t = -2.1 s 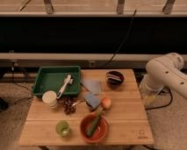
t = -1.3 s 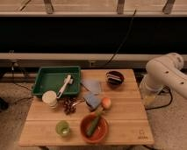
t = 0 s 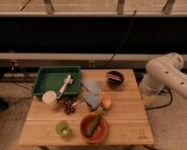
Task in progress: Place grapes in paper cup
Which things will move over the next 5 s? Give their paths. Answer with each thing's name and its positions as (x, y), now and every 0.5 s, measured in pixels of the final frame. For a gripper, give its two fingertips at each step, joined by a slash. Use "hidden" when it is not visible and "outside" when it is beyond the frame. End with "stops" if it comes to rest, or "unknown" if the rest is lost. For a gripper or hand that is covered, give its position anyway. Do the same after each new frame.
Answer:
blue sponge: (92, 100) (92, 100) (92, 100) (92, 100) (92, 100) (92, 100) (92, 100) (92, 100) (93, 101) (96, 99) (97, 99)
robot's right gripper: (144, 106)/(139, 89) (143, 106)/(138, 89) (128, 103)/(121, 86) (108, 98)/(100, 83) (94, 97)/(85, 83) (85, 100)/(75, 87) (80, 107)/(69, 95) (78, 109)/(68, 97) (82, 110)/(71, 98) (87, 107)/(76, 96) (87, 107)/(76, 96)

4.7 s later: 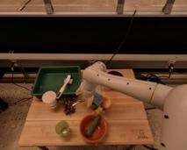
robot's right gripper: (87, 107)/(76, 96) (87, 107)/(76, 96) (87, 107)/(76, 96) (87, 107)/(76, 96) (87, 107)/(76, 96) (87, 107)/(76, 96) (79, 109)/(66, 99) (72, 111)/(57, 103) (72, 106)/(58, 100) (76, 106)/(62, 100) (75, 107)/(61, 102)

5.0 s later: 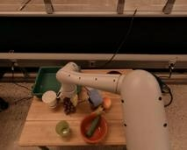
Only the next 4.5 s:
bunch of dark grapes: (69, 106) (70, 107) (71, 109) (71, 109) (67, 107) (56, 102) (51, 94) (52, 91) stops
robot's right gripper: (75, 107)/(61, 102) (75, 107)/(62, 103) (72, 107)/(69, 105) (72, 107)/(71, 106) (67, 104)/(65, 104) (53, 100)/(52, 99) (48, 91)/(46, 91) (49, 87)/(47, 87) (55, 89)/(41, 87) (57, 90)/(38, 86)

